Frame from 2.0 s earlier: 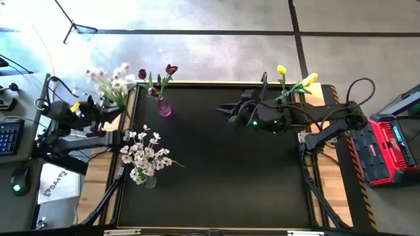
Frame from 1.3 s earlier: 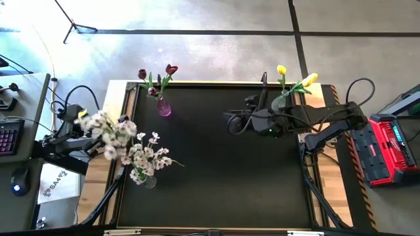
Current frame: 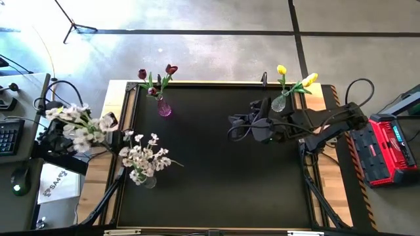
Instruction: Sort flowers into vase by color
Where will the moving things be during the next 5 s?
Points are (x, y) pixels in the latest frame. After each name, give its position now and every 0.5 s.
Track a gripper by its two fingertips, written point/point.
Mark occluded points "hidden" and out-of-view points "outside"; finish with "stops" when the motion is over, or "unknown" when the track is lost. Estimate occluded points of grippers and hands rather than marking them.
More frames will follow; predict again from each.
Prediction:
white blossom sprig: (85, 128) (92, 136) (99, 144) (110, 153) (118, 158) (119, 163) (121, 165) (120, 163) (111, 162) (109, 160) (114, 159)
left gripper: (100, 140)/(102, 138) (106, 145)/(108, 143) (112, 149)/(114, 147) (119, 156)/(121, 154) (123, 163)/(125, 161) (123, 165)/(125, 163) (125, 167)/(127, 165) (125, 165)/(127, 163) (118, 162)/(120, 160) (117, 160)/(119, 158) (122, 160)/(124, 158)
right gripper: (228, 120)/(230, 116) (229, 119)/(231, 116) (231, 119)/(232, 115) (230, 116)/(232, 113) (230, 115)/(232, 112) (229, 115)/(231, 112) (229, 116)/(230, 113) (227, 117)/(229, 114) (227, 117)/(229, 115) (223, 120)/(225, 117) (217, 127)/(219, 123)

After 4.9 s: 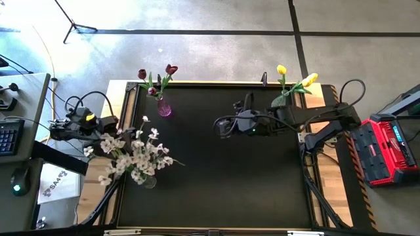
white blossom sprig: (114, 160) (117, 157) (113, 160) (120, 161) (121, 168) (114, 170) (113, 171) (112, 172) (111, 174) stops
white blossom bunch with long leaf: (148, 155) (145, 151) (146, 153) (146, 155) (146, 163) (143, 162) (141, 161) (140, 161) (140, 162) (143, 164) (146, 166)
left gripper: (122, 161)/(124, 159) (123, 157)/(125, 155) (121, 159)/(123, 157) (127, 162)/(130, 160) (118, 172)/(129, 167) (107, 170)/(125, 167) (103, 171)/(122, 168) (99, 172)/(120, 169) (98, 172)/(118, 173) (100, 166)/(123, 169) (104, 164)/(128, 167)
right gripper: (217, 127)/(219, 123) (218, 127)/(220, 123) (218, 130)/(219, 125) (217, 132)/(217, 128) (217, 134)/(217, 130) (217, 134)/(217, 130) (215, 136)/(215, 133) (214, 138)/(214, 136) (214, 138)/(214, 137) (190, 141)/(192, 136) (172, 147)/(174, 137)

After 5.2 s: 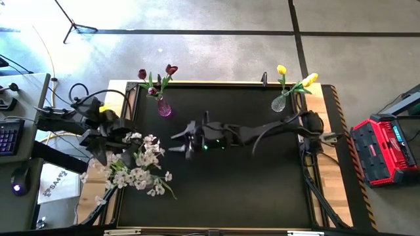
white blossom sprig: (110, 176) (110, 176) (110, 176) (108, 177) (103, 178) (100, 176) stops
white blossom bunch with long leaf: (146, 167) (146, 169) (146, 171) (143, 170) (137, 169) (136, 168) (135, 167) stops
clear glass vase: (146, 180) (145, 180) (145, 180) (143, 179) (138, 179) (134, 179) stops
left gripper: (105, 165)/(129, 167) (119, 167)/(140, 165) (125, 167)/(146, 165) (119, 166)/(142, 164) (110, 165)/(135, 163) (109, 166)/(134, 163) (106, 167)/(131, 163) (108, 167)/(134, 163) (111, 167)/(137, 163) (111, 167)/(136, 164) (109, 168)/(133, 165)
right gripper: (169, 149)/(171, 138) (157, 157)/(157, 147) (150, 160)/(149, 151) (146, 159)/(145, 152) (142, 155)/(140, 152) (143, 157)/(141, 150) (144, 158)/(140, 147) (145, 158)/(142, 146) (145, 157)/(143, 146) (143, 152)/(142, 144) (140, 145)/(140, 142)

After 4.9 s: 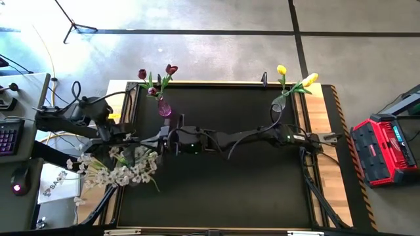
left gripper: (110, 168)/(133, 165) (111, 167)/(133, 163) (122, 162)/(140, 156) (131, 161)/(149, 154) (141, 161)/(156, 152) (150, 161)/(163, 150) (152, 159)/(164, 146) (143, 153)/(156, 138) (135, 146)/(149, 128) (136, 135)/(145, 114) (157, 126)/(159, 105)
right gripper: (140, 146)/(140, 142) (141, 145)/(140, 142) (142, 147)/(141, 142) (145, 150)/(143, 142) (145, 150)/(144, 143) (145, 151)/(143, 145) (143, 151)/(142, 146) (141, 152)/(140, 148) (141, 149)/(142, 145) (158, 132)/(162, 123) (194, 121)/(199, 113)

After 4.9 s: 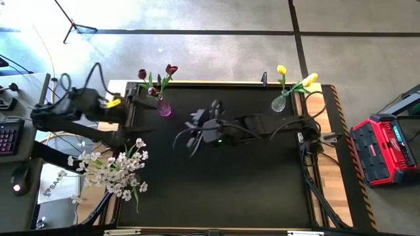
left gripper: (154, 130)/(157, 108) (162, 114)/(163, 99) (159, 109)/(159, 105) (155, 112)/(155, 110) (151, 116)/(151, 114) (150, 120)/(150, 119) (154, 122)/(154, 121) (158, 121)/(158, 119) (161, 121)/(161, 120) (162, 124)/(162, 122) (163, 126)/(163, 125)
right gripper: (185, 123)/(190, 114) (218, 119)/(221, 114) (228, 122)/(229, 121) (230, 126)/(230, 125) (235, 126)/(235, 125) (251, 120)/(251, 119) (256, 122)/(256, 121) (262, 122)/(262, 121) (264, 123)/(264, 122) (265, 126)/(265, 124) (265, 129)/(265, 127)

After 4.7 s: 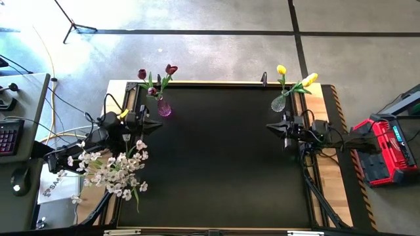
left gripper: (163, 125)/(163, 123) (163, 127)/(163, 126) (164, 130)/(164, 129) (164, 131)/(164, 130) (163, 129)/(163, 128) (165, 132)/(165, 131) stops
right gripper: (266, 127)/(266, 125) (265, 130)/(265, 129) (264, 134)/(264, 132) (264, 137)/(264, 135) stops

